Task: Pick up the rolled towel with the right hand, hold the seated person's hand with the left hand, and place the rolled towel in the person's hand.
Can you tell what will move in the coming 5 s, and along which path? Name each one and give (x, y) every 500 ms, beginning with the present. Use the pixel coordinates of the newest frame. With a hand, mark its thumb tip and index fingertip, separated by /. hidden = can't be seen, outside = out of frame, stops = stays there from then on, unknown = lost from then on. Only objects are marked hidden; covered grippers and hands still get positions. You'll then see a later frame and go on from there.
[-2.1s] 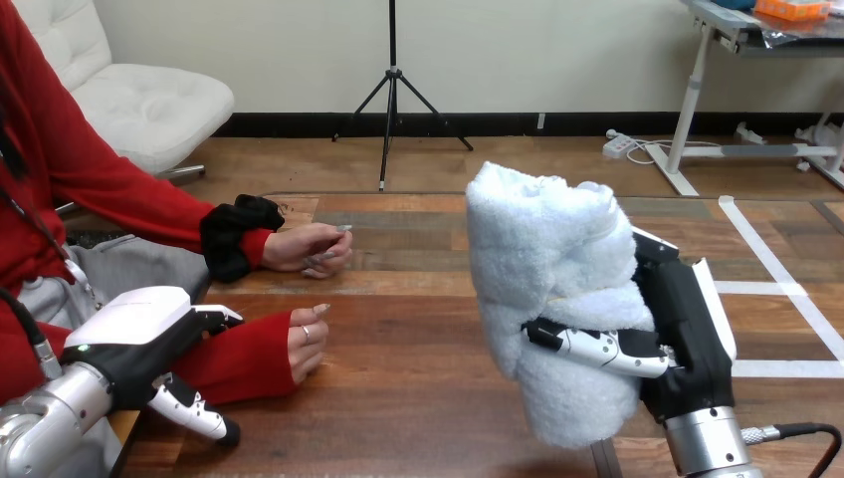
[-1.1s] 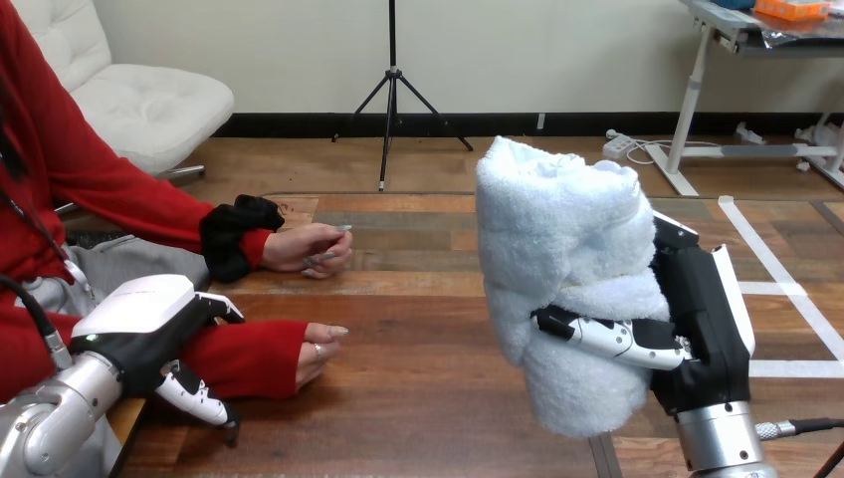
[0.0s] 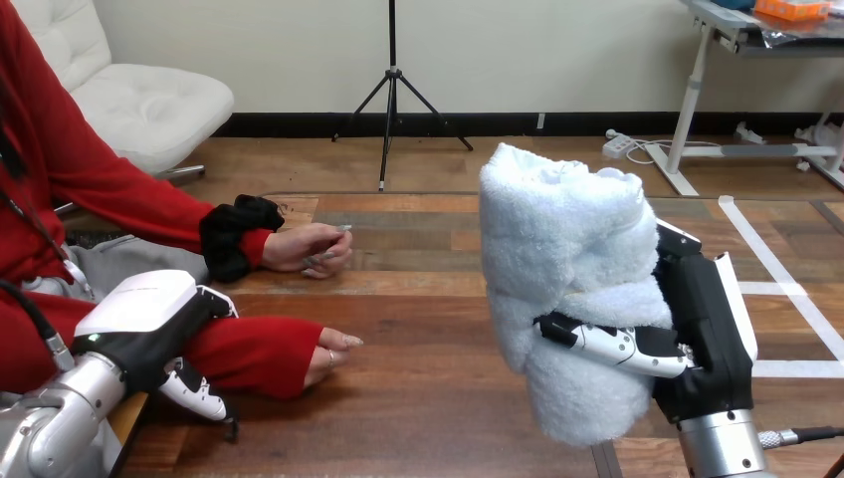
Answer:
rolled white towel: (572, 293) (557, 310) (542, 327) (527, 343) (506, 357) (492, 352) (477, 345) (462, 339) (447, 336) (435, 334) (430, 334)
left robot hand: (232, 432)/(239, 327) (234, 427)/(238, 331) (236, 422)/(238, 334) (239, 417)/(237, 337) (242, 424)/(241, 341) (247, 425)/(244, 345) (252, 426)/(250, 347) (256, 427)/(255, 346) (265, 422)/(262, 343) (282, 410)/(276, 329) (301, 390)/(290, 307)
right robot hand: (538, 325)/(589, 227) (524, 338)/(571, 245) (510, 352)/(553, 262) (496, 366)/(535, 280) (477, 373)/(513, 289) (462, 365)/(494, 285) (445, 357)/(476, 279) (430, 352)/(458, 275) (415, 351)/(439, 274) (402, 352)/(424, 272) (398, 353)/(416, 271)
human hand (person's right, with ring) on the left: (363, 342)/(347, 357) (360, 344)/(347, 360) (358, 346)/(347, 363) (356, 349)/(347, 366) (358, 355)/(349, 374) (362, 364)/(351, 384) (365, 368)/(354, 389) (366, 373)/(364, 394) (365, 352)/(390, 391) (366, 328)/(406, 376) (365, 294)/(413, 339)

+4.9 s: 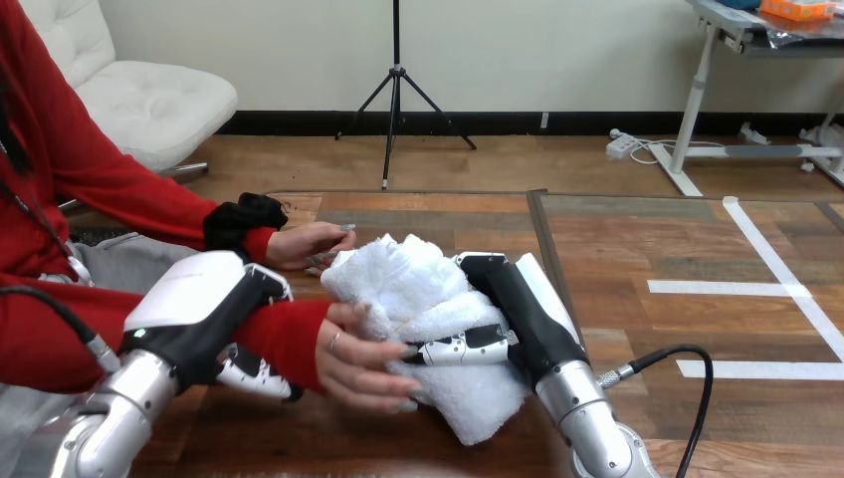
rolled white towel: (430, 334) (431, 334) (434, 334) (435, 331) (436, 329) (439, 325) (443, 317) (447, 312) (448, 308) (447, 304) (446, 301)
left robot hand: (298, 393)/(289, 312) (311, 374)/(297, 288) (327, 357)/(313, 267) (340, 346)/(326, 255) (347, 340)/(334, 248) (352, 334)/(342, 240) (359, 325)/(348, 228) (363, 319)/(353, 221) (366, 315)/(368, 212) (368, 313)/(396, 201) (371, 312)/(425, 190)
right robot hand: (398, 353)/(417, 271) (396, 354)/(415, 271) (393, 353)/(415, 271) (393, 349)/(417, 268) (393, 346)/(418, 265) (393, 343)/(419, 260) (396, 336)/(424, 250) (398, 330)/(427, 244) (398, 326)/(428, 240) (394, 323)/(426, 235) (390, 320)/(425, 231)
human hand (person's right, with ring) on the left: (368, 309)/(414, 351) (353, 236)/(407, 289) (360, 215)/(423, 248) (392, 219)/(419, 238) (406, 218)/(418, 240) (410, 214)/(419, 237) (416, 202)/(423, 228) (421, 196)/(426, 221) (425, 193)/(430, 217) (429, 192)/(433, 216) (433, 191)/(437, 214)

